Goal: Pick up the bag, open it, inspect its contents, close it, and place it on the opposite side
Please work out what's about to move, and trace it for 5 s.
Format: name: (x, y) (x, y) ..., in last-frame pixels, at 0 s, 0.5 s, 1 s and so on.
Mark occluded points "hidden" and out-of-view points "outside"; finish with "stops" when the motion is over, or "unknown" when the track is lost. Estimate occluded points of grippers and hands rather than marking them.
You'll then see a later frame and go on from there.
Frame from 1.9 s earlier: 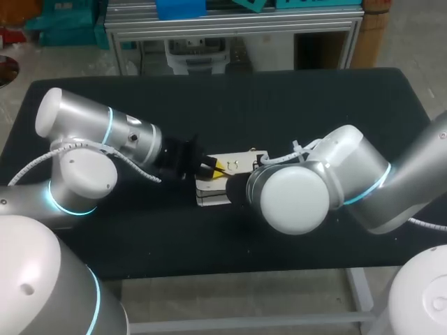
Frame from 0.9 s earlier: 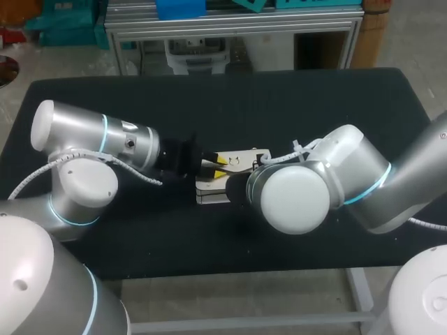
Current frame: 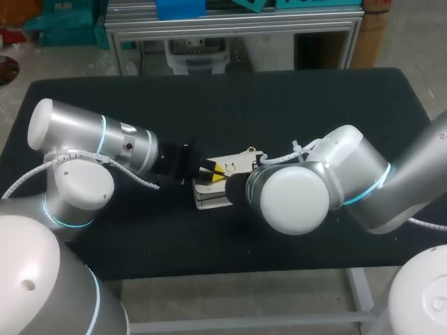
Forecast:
robot's left gripper: (219, 173) (219, 167) (202, 157) (195, 154) (191, 153) (182, 150) (163, 145) (167, 149) (167, 152) (167, 152) (173, 157)
robot's right gripper: (257, 181) (257, 181) (255, 180) (263, 167) (271, 150) (278, 135) (297, 129) (296, 132) (299, 139) (298, 141) (295, 147)

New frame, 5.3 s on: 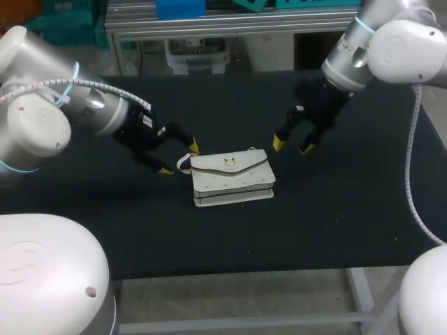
robot's left gripper: (180, 158) (183, 161) (183, 163) (186, 164) (186, 164) (189, 167) (194, 170) (195, 171) (197, 168) stops
robot's right gripper: (293, 147) (286, 146) (273, 154) (262, 155) (261, 154) (262, 158) (262, 163) (262, 166) (266, 161) stops

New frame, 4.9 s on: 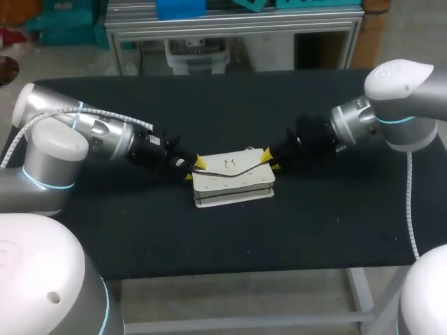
white flap handbag: (233, 177) (233, 177) (235, 177) (236, 176) (236, 176) (236, 176) (229, 173) (219, 168) (208, 162) (197, 156) (171, 145)
robot's left gripper: (197, 169) (197, 167) (199, 169) (199, 169) (194, 171) (200, 178) (195, 179) (179, 170) (162, 162) (161, 159) (136, 142)
robot's right gripper: (268, 163) (272, 157) (264, 162) (266, 161) (272, 158) (291, 156) (313, 151) (332, 148) (342, 145) (345, 144) (380, 128)

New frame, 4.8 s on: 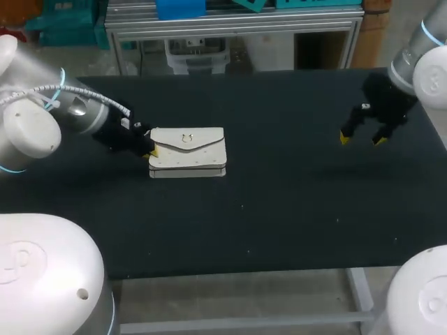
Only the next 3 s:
white flap handbag: (187, 152) (147, 133) (122, 117) (105, 110) (89, 110) (78, 110) (76, 110)
robot's left gripper: (152, 152) (113, 134) (88, 115) (72, 109) (56, 111) (44, 110) (39, 107)
robot's right gripper: (362, 139) (397, 114) (398, 108) (395, 107) (392, 106) stops

